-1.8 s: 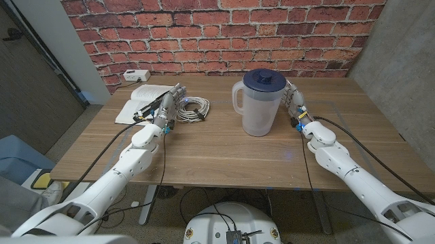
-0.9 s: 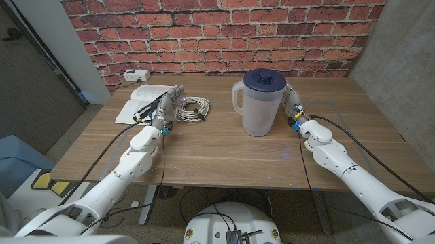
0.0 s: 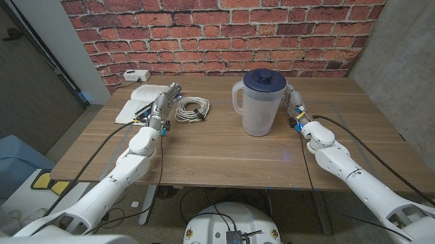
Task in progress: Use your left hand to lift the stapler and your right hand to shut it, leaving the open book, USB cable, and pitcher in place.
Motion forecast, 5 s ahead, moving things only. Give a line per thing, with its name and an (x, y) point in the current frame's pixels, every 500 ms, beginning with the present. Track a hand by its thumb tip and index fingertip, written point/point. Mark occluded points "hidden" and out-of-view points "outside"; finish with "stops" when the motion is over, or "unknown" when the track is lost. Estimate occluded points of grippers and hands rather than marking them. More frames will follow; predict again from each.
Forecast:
left robot hand: (174, 84)/(177, 85) (178, 87)/(176, 85) (177, 87)/(171, 83) (175, 87)/(166, 83) (169, 89)/(159, 84) (167, 89)/(155, 84) (166, 89)/(151, 84) (164, 91)/(148, 84) (163, 92)/(146, 84) (161, 97)/(144, 87) (158, 101)/(143, 89)

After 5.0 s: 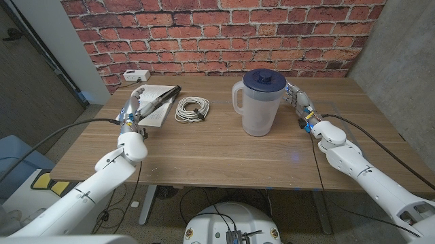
left robot hand: (158, 101)/(143, 89) (156, 102)/(141, 93) (154, 104)/(139, 96) (152, 106)/(136, 100) (151, 108)/(135, 102) (150, 110)/(133, 104) (149, 113)/(132, 107) stops

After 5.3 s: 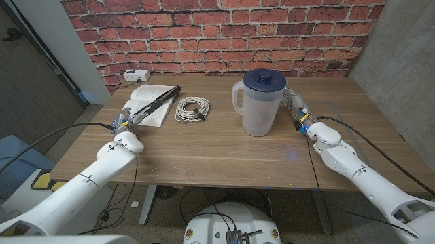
left robot hand: (146, 113)/(130, 108) (146, 112)/(130, 108) (146, 112)/(132, 107) (146, 111)/(133, 107) (147, 111)/(135, 107) (148, 111)/(137, 108) (149, 112)/(139, 109) stops

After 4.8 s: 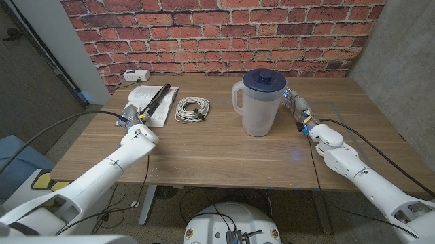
long black stapler: (155, 102) (154, 102) (150, 103) (147, 99) (150, 95) (156, 94) (164, 91) (172, 87) (175, 86) stops
left robot hand: (148, 115)/(140, 110) (148, 116)/(141, 112) (147, 117)/(139, 113) (145, 113)/(138, 110) (146, 109)/(140, 106) (151, 108)/(145, 104) (158, 105)/(153, 101) (165, 101)/(160, 98) (167, 100)/(162, 96) stops
right robot hand: (285, 93)/(286, 89) (286, 93)/(287, 89) (286, 93)/(287, 89) (285, 93)/(286, 89) (285, 93)/(286, 89) (287, 92)/(287, 88) (289, 90)/(290, 86) (290, 88)/(292, 83) (294, 84)/(296, 80) (298, 81)/(300, 76) (298, 77)/(299, 73)

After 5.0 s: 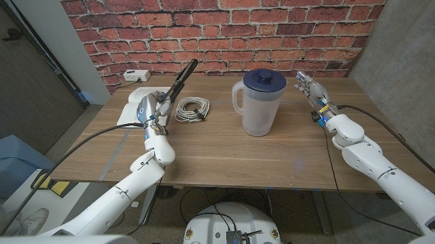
long black stapler: (177, 85) (175, 84) (177, 83) (181, 81) (186, 78) (189, 75) (191, 73) (192, 71) (195, 69) (199, 68) (201, 66)
left robot hand: (169, 100)/(164, 96) (167, 101)/(162, 97) (168, 101)/(162, 96) (172, 98)/(167, 93) (176, 96)/(171, 90) (178, 95)/(174, 87) (179, 93)/(175, 86) (180, 93)/(177, 85) (182, 92)/(179, 85) (184, 91)/(182, 84) (186, 90)/(184, 83)
right robot hand: (298, 77)/(299, 73) (297, 73)/(298, 67) (294, 66)/(298, 62) (290, 64)/(294, 59) (286, 62)/(291, 55) (284, 61)/(290, 52) (282, 60)/(288, 49) (280, 59)/(286, 49) (278, 56)/(282, 47) (275, 54)/(277, 46) (273, 52)/(275, 44)

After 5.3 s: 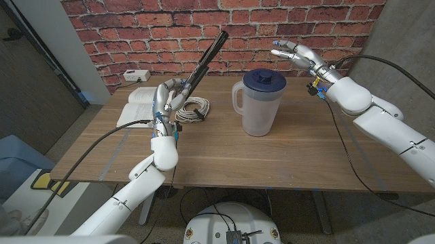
long black stapler: (203, 65) (204, 63) (206, 61) (208, 60) (213, 57) (218, 55) (221, 55) (224, 54) (227, 53) (232, 52) (235, 52)
left robot hand: (186, 89)/(184, 82) (189, 89)/(187, 81) (190, 88)/(190, 80) (192, 87)/(192, 79) (196, 86)/(196, 78) (200, 85)/(200, 76) (202, 84)/(203, 75) (204, 84)/(205, 74) (205, 84)/(207, 74) (208, 83)/(211, 73) (210, 83)/(213, 73)
right robot hand: (271, 52)/(273, 43) (268, 52)/(270, 42) (264, 53)/(266, 42) (260, 54)/(261, 42) (255, 54)/(255, 42) (251, 54)/(251, 41) (248, 54)/(247, 41) (245, 55)/(244, 41) (243, 56)/(242, 44) (241, 58)/(241, 47) (239, 59)/(241, 49)

